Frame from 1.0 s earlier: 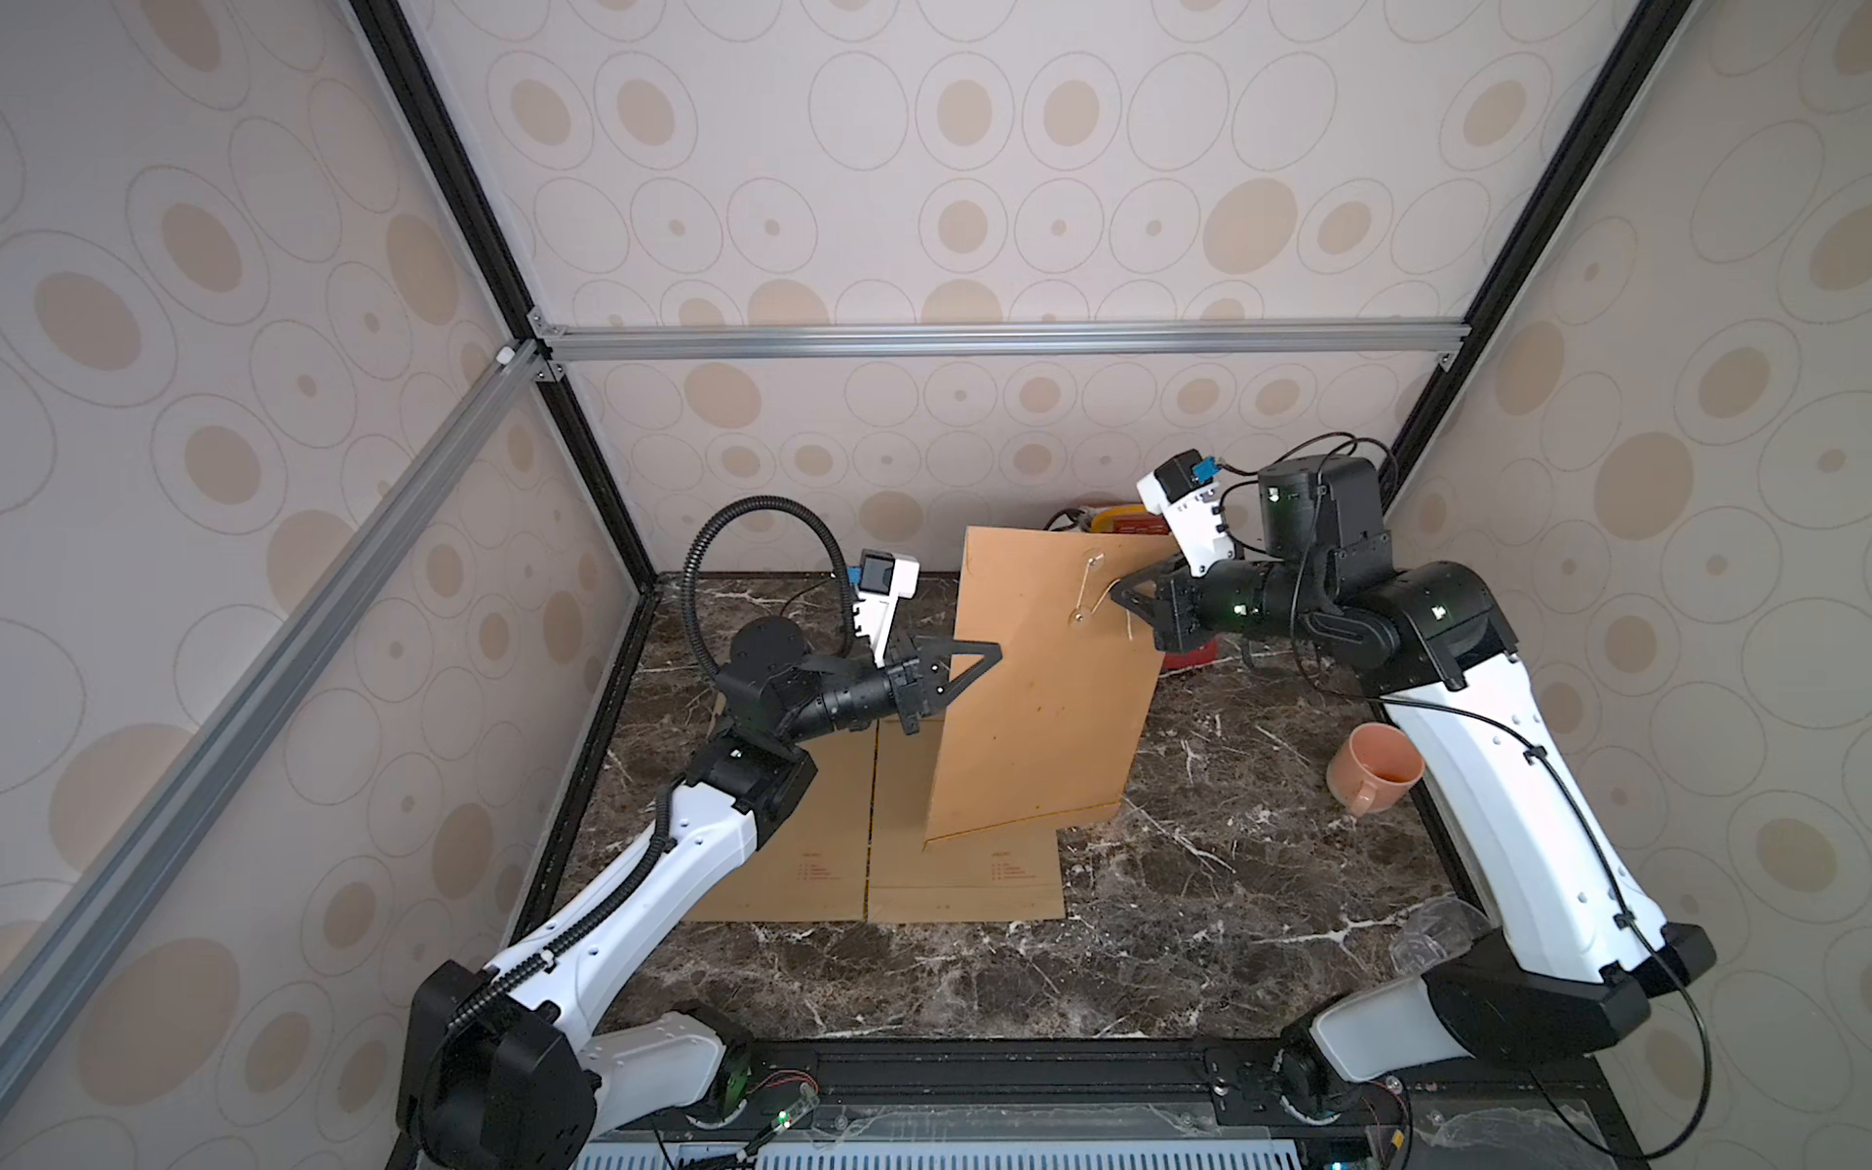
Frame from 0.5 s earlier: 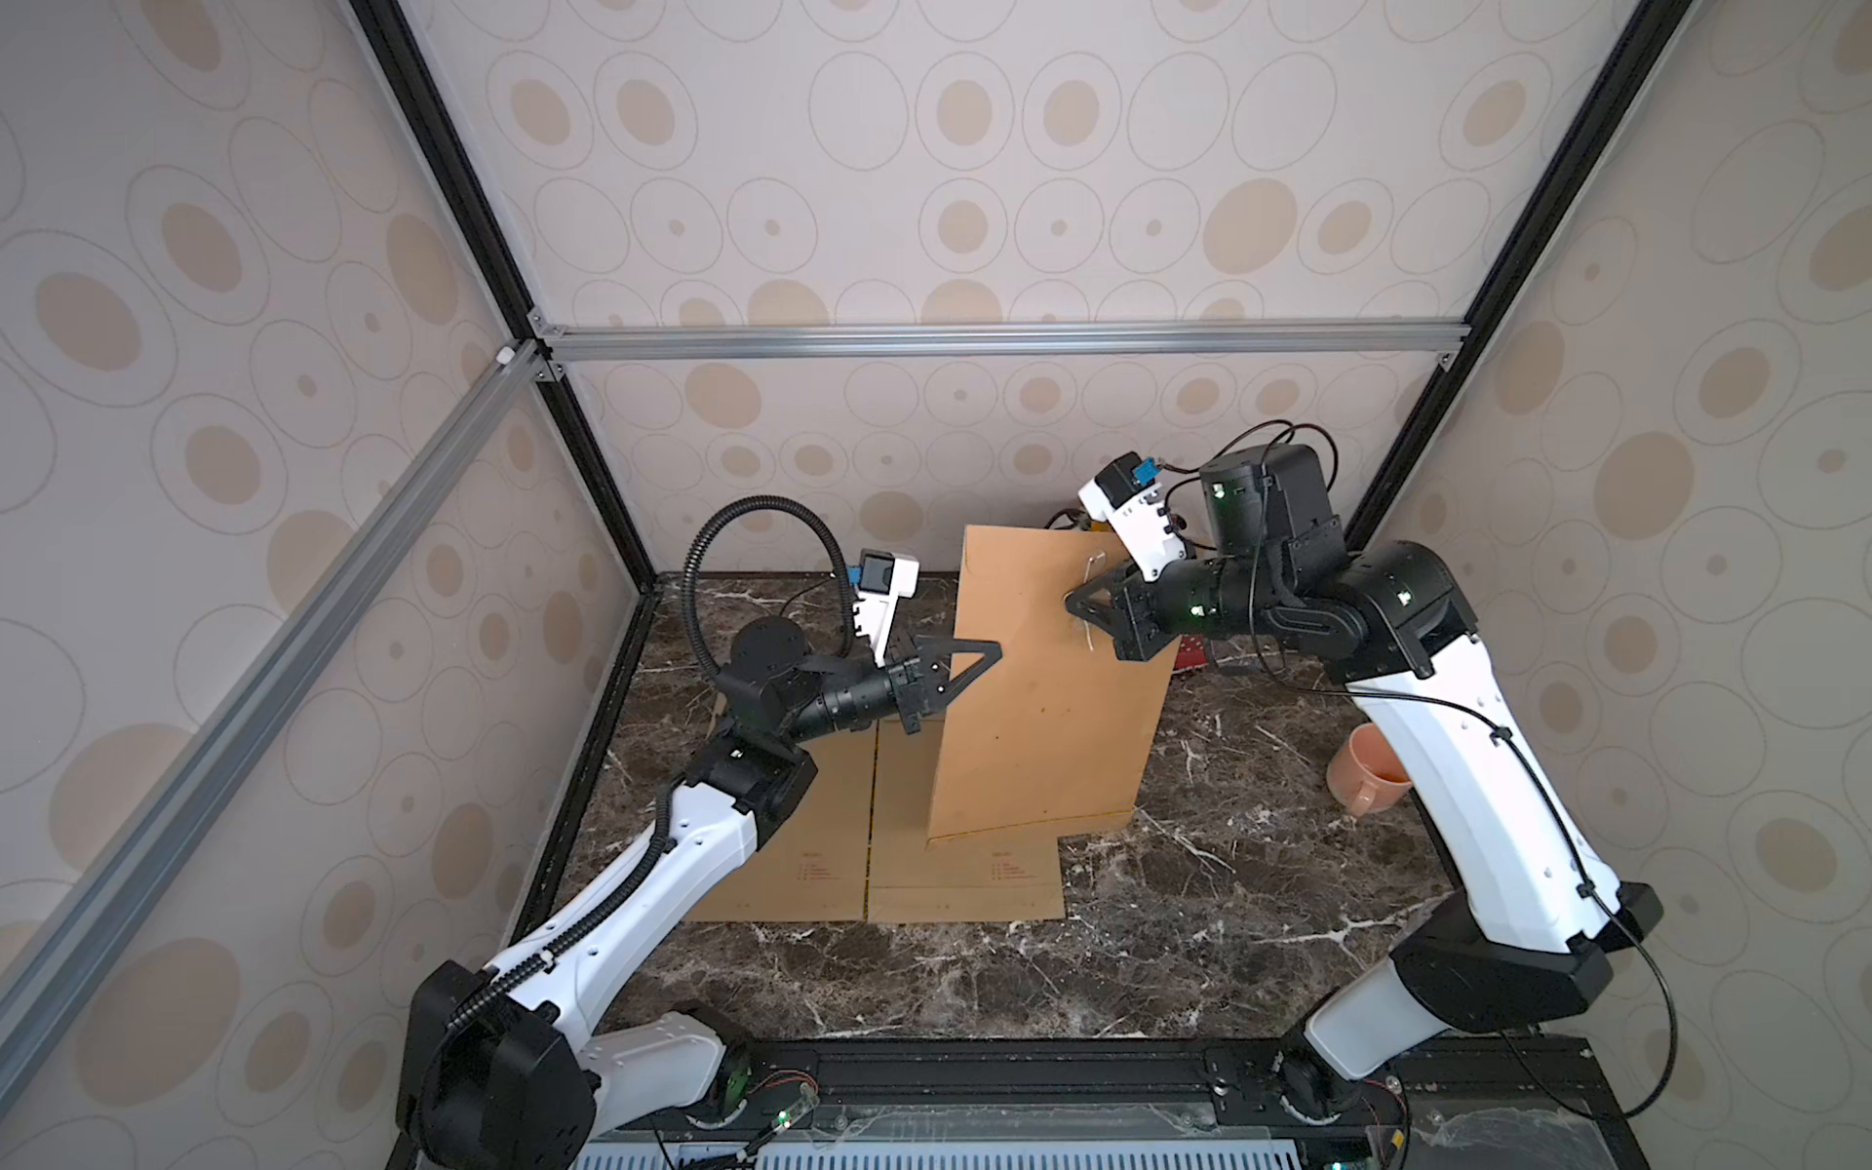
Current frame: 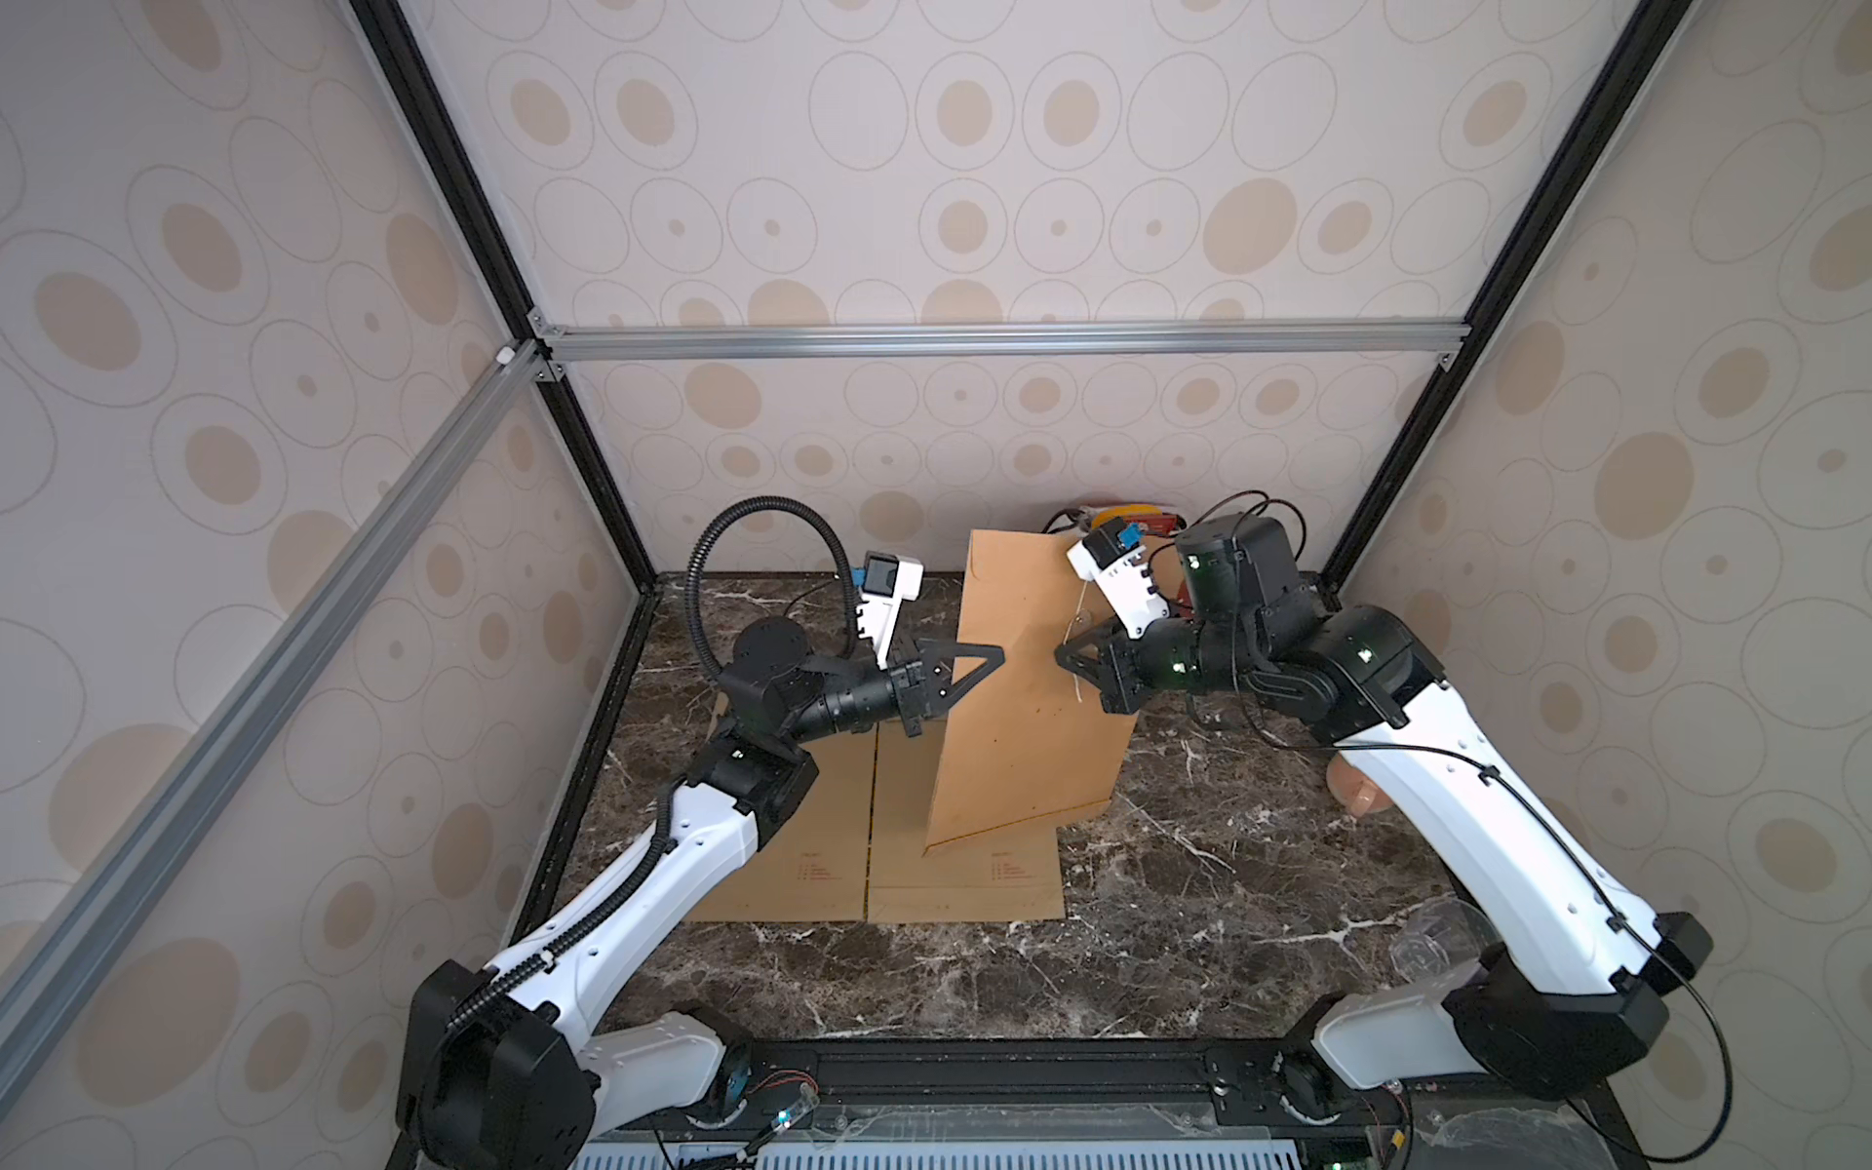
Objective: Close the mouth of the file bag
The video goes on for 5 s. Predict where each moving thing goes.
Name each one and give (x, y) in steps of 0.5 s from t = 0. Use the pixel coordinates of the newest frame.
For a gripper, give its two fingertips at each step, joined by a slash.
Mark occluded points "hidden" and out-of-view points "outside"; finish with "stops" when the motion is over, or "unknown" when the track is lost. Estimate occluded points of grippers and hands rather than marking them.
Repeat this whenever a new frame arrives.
robot's right gripper: (1059, 656)/(1061, 655) (1073, 661)/(1075, 660) (1065, 663)/(1068, 662) (1062, 673)/(1067, 670) (1061, 677)/(1063, 676) (1073, 671)/(1074, 671) (1118, 641)/(1119, 641) (1128, 619)/(1129, 618) (1112, 620)/(1114, 619) (1103, 621)/(1105, 620) (1101, 610)/(1104, 609)

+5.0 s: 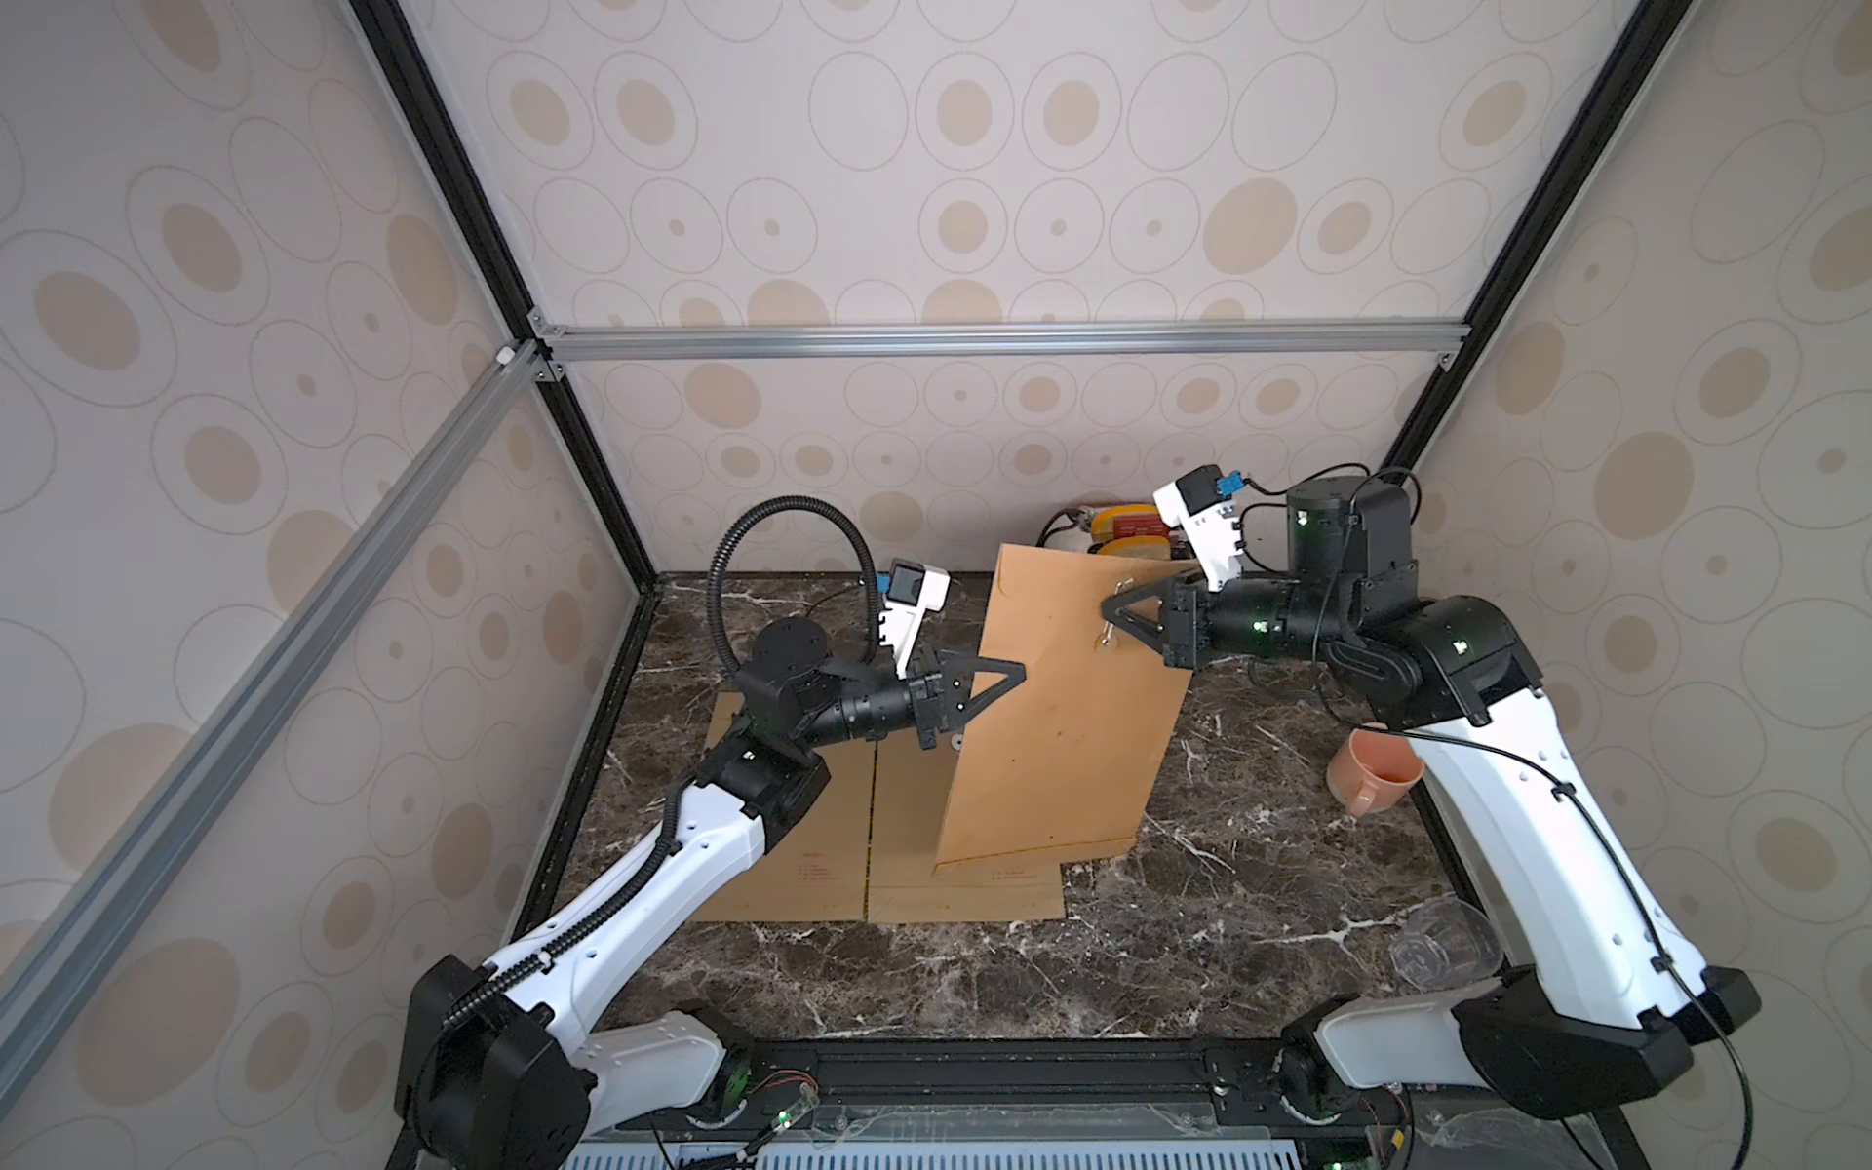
brown file bag with string: (1073, 702) (1071, 708) (1073, 711) (1088, 703) (1101, 774) (1125, 817) (1158, 828) stops
robot's left gripper: (1022, 671)/(1024, 673) (1023, 673)/(1024, 676) (1022, 676)/(1024, 678) (1029, 667)/(1031, 668) (1044, 731)/(1046, 730) (1082, 775)/(1084, 774) (1081, 774)/(1104, 765) (1065, 766)/(1110, 756) (1035, 749)/(1101, 748) (839, 677)/(923, 692) (704, 738)/(785, 738)
robot's right gripper: (1104, 609)/(1107, 608) (1068, 646)/(1072, 645) (1153, 686)/(1159, 683) (1203, 724)/(1225, 721) (1213, 796)/(1238, 802) (1190, 807)/(1213, 814) (1193, 808)/(1215, 816) (1193, 807)/(1215, 815) (1194, 801)/(1220, 810) (1222, 738)/(1282, 746) (1237, 755)/(1305, 759)

